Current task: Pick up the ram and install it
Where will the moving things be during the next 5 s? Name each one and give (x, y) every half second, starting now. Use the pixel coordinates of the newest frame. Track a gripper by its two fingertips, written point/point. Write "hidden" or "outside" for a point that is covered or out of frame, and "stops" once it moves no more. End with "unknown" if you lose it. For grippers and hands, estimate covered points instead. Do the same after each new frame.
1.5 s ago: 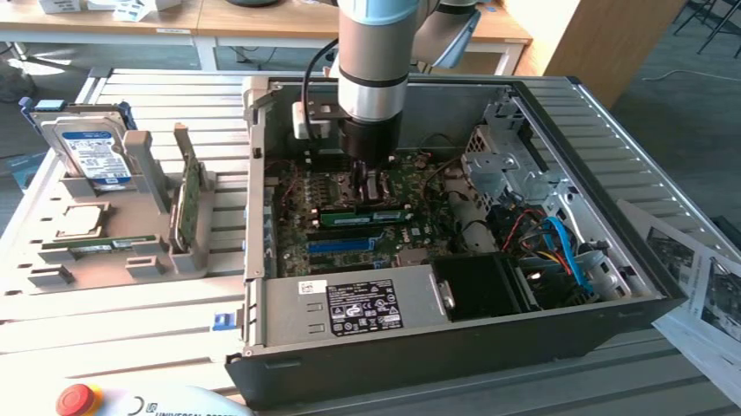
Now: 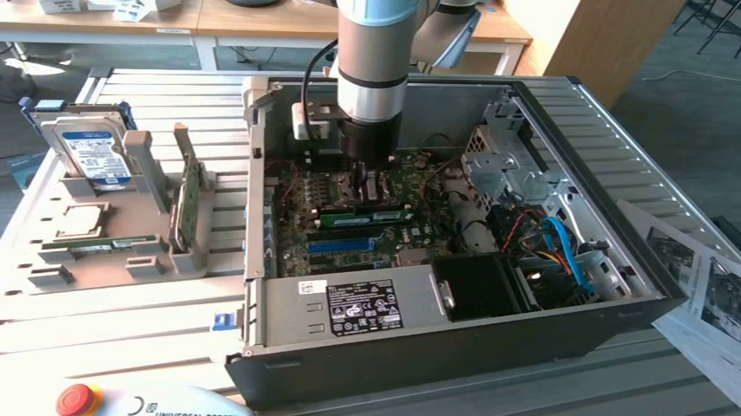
gripper: (361, 211)/(361, 212) (361, 211)/(361, 212) (361, 211)/(361, 212) (361, 211)/(361, 211) (361, 208)/(361, 209) (362, 204)/(362, 205) (362, 200)/(362, 200) (363, 196)/(363, 196) (364, 191)/(364, 191) (364, 186)/(364, 186) (365, 181)/(365, 182)

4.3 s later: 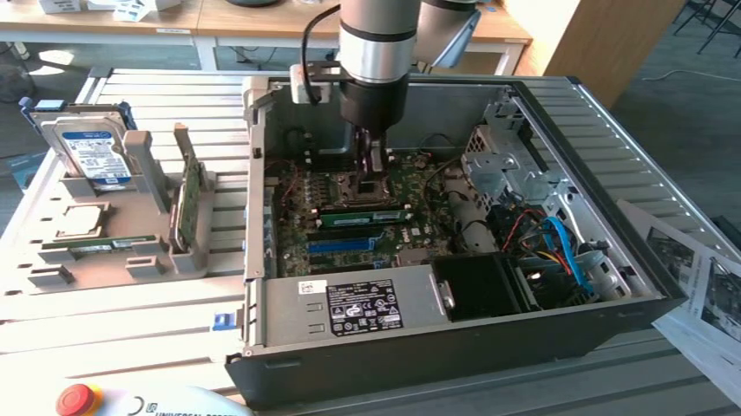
gripper: (364, 188)/(364, 188) (365, 183)/(365, 184) (365, 178)/(366, 178) (366, 173)/(366, 173) (367, 167)/(367, 167) (368, 160)/(368, 160) (370, 153)/(370, 153) (371, 147)/(371, 147) stops

